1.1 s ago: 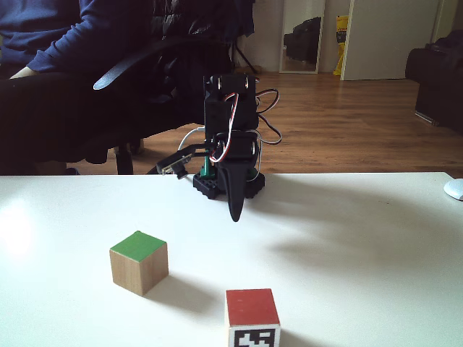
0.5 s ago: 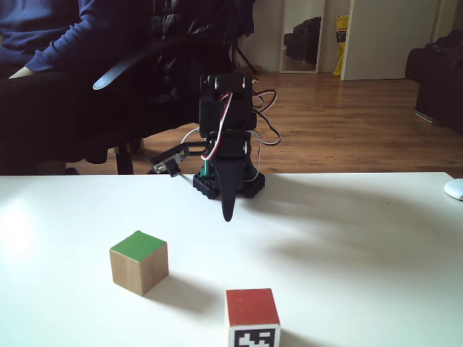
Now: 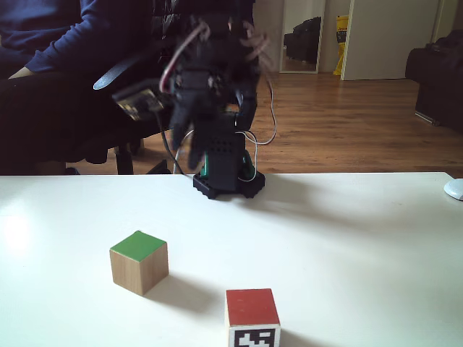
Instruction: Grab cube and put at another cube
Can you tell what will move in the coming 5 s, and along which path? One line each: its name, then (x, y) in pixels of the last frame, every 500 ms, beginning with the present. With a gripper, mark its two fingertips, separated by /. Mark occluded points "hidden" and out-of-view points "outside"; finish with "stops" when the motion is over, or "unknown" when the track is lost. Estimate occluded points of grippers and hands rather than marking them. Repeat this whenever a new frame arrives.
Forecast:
green-topped wooden cube: (139, 262) (139, 262) (139, 262) (139, 262) (138, 263) (137, 263) (184, 224) (232, 201) (251, 233) (254, 260) (251, 272)
gripper: (192, 171)/(172, 159) (175, 194)/(137, 205) (163, 216)/(115, 240) (158, 235)/(108, 262) (156, 253)/(107, 286) (148, 261)/(120, 278) (188, 224)/(166, 237) (247, 192)/(232, 199) (257, 236)/(241, 253) (263, 249)/(246, 269) (257, 261)/(239, 282)

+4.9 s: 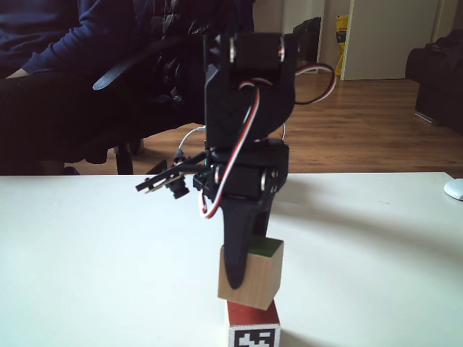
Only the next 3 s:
green-topped wooden cube: (251, 271) (253, 275) (253, 286) (255, 282) stops
gripper: (257, 260)/(238, 282) (258, 264)/(240, 286) (265, 262)/(239, 295) (294, 121)/(291, 110) (245, 177)/(244, 168) (240, 219)/(240, 219) (241, 219)/(241, 219)

